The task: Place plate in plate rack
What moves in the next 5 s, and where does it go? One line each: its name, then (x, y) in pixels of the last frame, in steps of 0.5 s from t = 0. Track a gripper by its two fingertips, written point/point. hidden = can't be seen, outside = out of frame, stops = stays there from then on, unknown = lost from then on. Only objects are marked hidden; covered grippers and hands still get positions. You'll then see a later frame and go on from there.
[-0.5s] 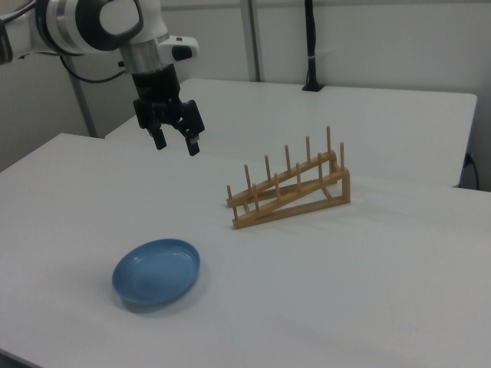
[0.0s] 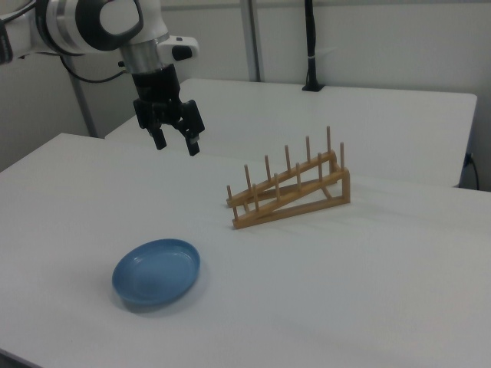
blue plate: (156, 272) (156, 272) (156, 272) (156, 272) (156, 272) (156, 272) (173, 242) (192, 206) (212, 170) (238, 139) (255, 128)
gripper: (195, 154)/(165, 148) (195, 154)/(165, 148) (195, 155)/(165, 149) (198, 173)/(168, 168) (208, 214)/(174, 214) (205, 271)/(183, 273) (198, 273)/(193, 273) (215, 232)/(213, 232) (239, 169)/(237, 170) (262, 121)/(260, 121) (279, 113)/(278, 113)

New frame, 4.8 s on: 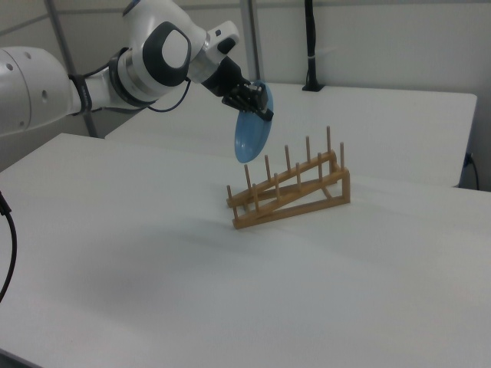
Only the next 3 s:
blue plate: (254, 122) (257, 135) (259, 147) (262, 160) (263, 163) (263, 165) (263, 168)
gripper: (271, 117)/(270, 117) (282, 122)/(281, 122) (279, 137)/(278, 137) (274, 144)/(270, 145) (274, 136)/(254, 141) (241, 132)/(222, 129) (195, 147)/(171, 141)

